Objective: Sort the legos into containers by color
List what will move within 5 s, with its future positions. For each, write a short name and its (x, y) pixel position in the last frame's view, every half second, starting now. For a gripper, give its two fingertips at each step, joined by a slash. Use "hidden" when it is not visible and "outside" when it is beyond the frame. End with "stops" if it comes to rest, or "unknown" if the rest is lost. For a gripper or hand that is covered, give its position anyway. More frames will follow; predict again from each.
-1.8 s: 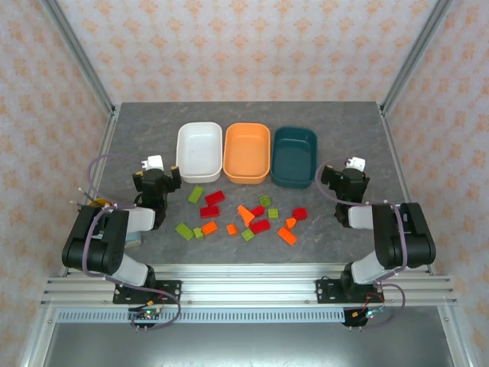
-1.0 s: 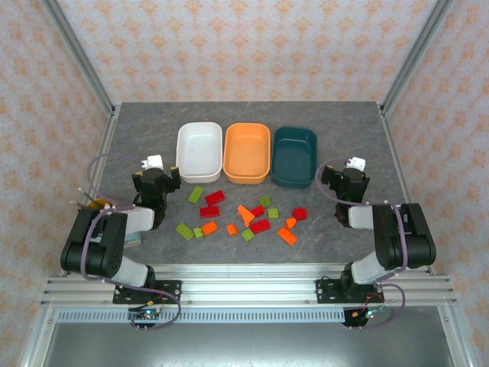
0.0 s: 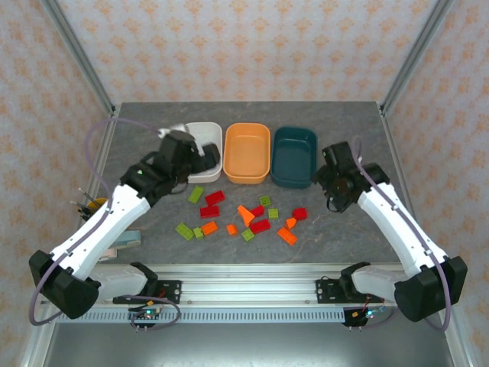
small red brick: (300, 213) (300, 213) (298, 215) (303, 186) (298, 173) (294, 163) stops
long orange brick: (209, 228) (209, 228) (209, 228) (209, 228) (209, 228) (209, 228) (209, 228) (209, 228) (209, 228) (209, 228) (205, 209)
robot's left gripper: (183, 159)/(212, 150) (213, 201)/(240, 202) (221, 203)/(248, 205) (221, 191)/(249, 191) (214, 166)/(241, 157) (212, 171)/(239, 160) (203, 181)/(228, 170) (200, 216)/(221, 206) (199, 217)/(220, 225) (201, 222)/(218, 233) (207, 227)/(217, 235)
robot's right gripper: (320, 180)/(337, 199) (302, 210)/(313, 230) (296, 211)/(302, 225) (302, 184)/(308, 193) (289, 162)/(296, 169) (288, 153)/(299, 164) (288, 127)/(303, 138) (272, 207)/(289, 207) (270, 203)/(287, 203) (273, 195)/(293, 198) (280, 187)/(303, 194)

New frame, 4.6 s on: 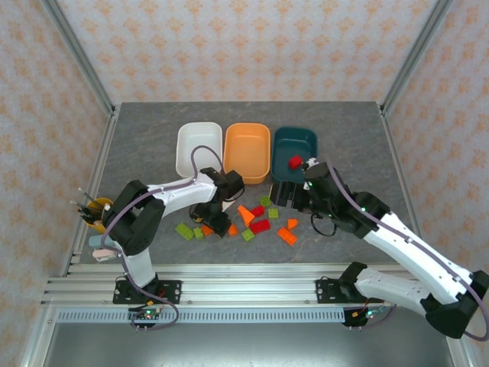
long orange brick: (209, 228) (204, 205) (199, 182) (195, 159) (197, 162) stops
small green brick: (273, 213) (273, 213) (273, 213) (273, 213) (273, 213) (273, 213) (273, 214) (275, 210) (262, 186) (242, 157) (243, 158)
robot's left gripper: (201, 222)/(218, 234) (208, 229)/(217, 235) (210, 200)/(219, 204) (191, 159)/(200, 158) (189, 163)/(204, 160) (185, 148)/(208, 140) (179, 190)/(204, 176) (178, 196)/(201, 180) (170, 196)/(193, 180) (164, 204)/(185, 187) (162, 223)/(183, 206)
robot's right gripper: (274, 191)/(297, 196) (281, 186)/(303, 194) (283, 185)/(305, 193) (272, 174)/(294, 183) (278, 190)/(299, 198) (272, 210)/(292, 210) (267, 217)/(283, 215) (268, 213)/(277, 212) (255, 175)/(263, 174) (239, 159)/(252, 160) (237, 142)/(254, 142)

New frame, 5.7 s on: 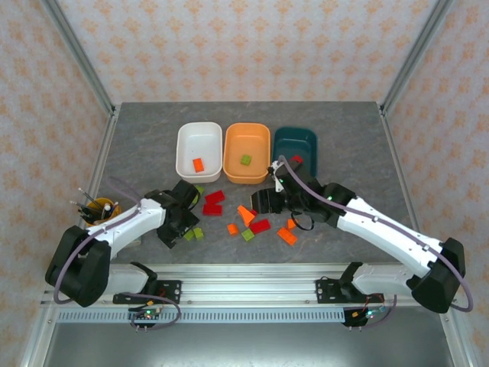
long green brick: (184, 231) (183, 221) (183, 211) (182, 201) (228, 169) (237, 170) stops
long red brick: (260, 226) (260, 226) (260, 226) (260, 226) (260, 226) (260, 226) (260, 226) (260, 226) (260, 226) (260, 226) (271, 198)
robot's left gripper: (175, 241)/(190, 226) (177, 240)/(186, 231) (178, 237)/(184, 230) (185, 198)/(192, 193) (233, 162)/(240, 160) (234, 172)/(242, 170) (232, 157)/(248, 153) (202, 187)/(224, 182) (182, 204)/(203, 198) (178, 207)/(199, 200) (187, 204)/(207, 198)
robot's right gripper: (255, 201)/(271, 198) (254, 201)/(270, 198) (254, 202)/(270, 200) (259, 192)/(277, 191) (283, 160)/(300, 167) (285, 167)/(303, 175) (283, 194)/(299, 201) (269, 211)/(281, 222) (266, 217)/(274, 231) (260, 220)/(265, 230) (281, 194)/(285, 200)

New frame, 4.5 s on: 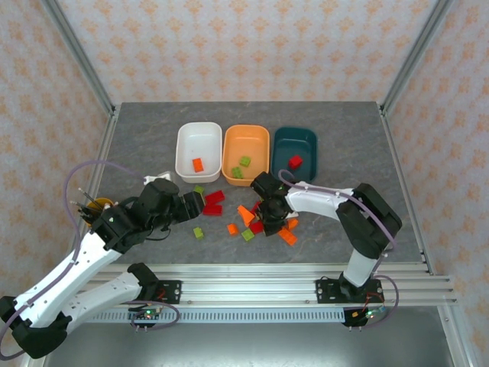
long red brick: (260, 226) (271, 198) (281, 170) (284, 170) (283, 171) hidden hidden hidden hidden hidden (283, 171)
long green brick: (196, 194) hidden hidden hidden (196, 194) (196, 194) (196, 194) (195, 195) (193, 195) (190, 194) (223, 174)
robot's left gripper: (178, 207)/(199, 200) (186, 204)/(207, 198) (201, 191)/(222, 185) (197, 189)/(218, 182) (180, 192)/(202, 185) (184, 202)/(203, 202) (188, 196)/(204, 198) (187, 194)/(200, 196) (191, 196)/(201, 197) (187, 194)/(195, 195) (224, 166)/(232, 167)
robot's right gripper: (260, 220)/(265, 231) (280, 195)/(284, 201) (284, 157)/(291, 159) (281, 165)/(294, 166) (280, 139)/(295, 141) (252, 193)/(267, 191) (253, 188)/(268, 187) (253, 188)/(268, 188) (253, 189)/(268, 189) (254, 188)/(269, 188) (265, 157)/(282, 159)

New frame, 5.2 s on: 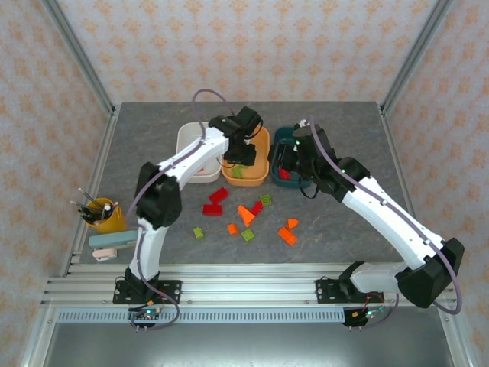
long green brick: (243, 163) (249, 173) stops
long red brick: (212, 209) (212, 209) (212, 209) (212, 209) (212, 209) (212, 209) hidden hidden (299, 171) (297, 175) hidden
robot's left gripper: (240, 162)/(248, 162) (241, 172)/(254, 173) (225, 155)/(245, 154) (171, 213)/(192, 205) (143, 227)/(161, 214) (140, 231)/(158, 218) (146, 229)/(164, 217) (191, 196)/(210, 189) (212, 189)/(232, 184) (208, 192)/(228, 186) (181, 237)/(204, 227)
robot's right gripper: (273, 152)/(290, 155) (283, 167)/(300, 171) (289, 183)/(306, 186) (255, 208)/(273, 205) (203, 213)/(230, 209) (204, 210)/(225, 210) (211, 204)/(227, 204) (285, 156)/(301, 160) (294, 168)/(307, 175) (288, 165)/(305, 174) (262, 161)/(282, 166)

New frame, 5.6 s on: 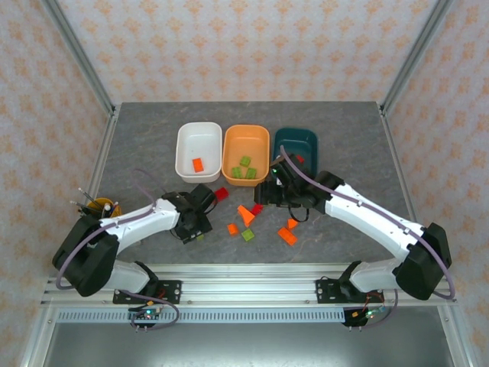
small green brick: (199, 235) (203, 219) (229, 190) (254, 161) (255, 160) (255, 160) (255, 160) (255, 160) (255, 160) (255, 160) hidden
small orange brick: (232, 229) (232, 229) (232, 229) (232, 229) (232, 229) (232, 229) (232, 229) (232, 229) (232, 229) hidden (207, 156)
robot's left gripper: (192, 236)/(204, 230) (202, 216)/(208, 214) (247, 156)/(252, 154) (248, 160)/(259, 157) (236, 142)/(252, 137) (207, 203)/(226, 196) (224, 230)/(242, 225) (226, 231)/(238, 228) (230, 228)/(236, 227) (205, 171)/(211, 169) (205, 160)/(210, 157)
robot's right gripper: (259, 196)/(278, 197) (260, 187)/(279, 189) (285, 161)/(303, 169) (289, 164)/(306, 174) (293, 172)/(312, 178) (265, 196)/(284, 194) (260, 214)/(279, 211) (261, 211)/(279, 209) (261, 210)/(280, 208) (260, 182)/(279, 184) (250, 169)/(268, 175)

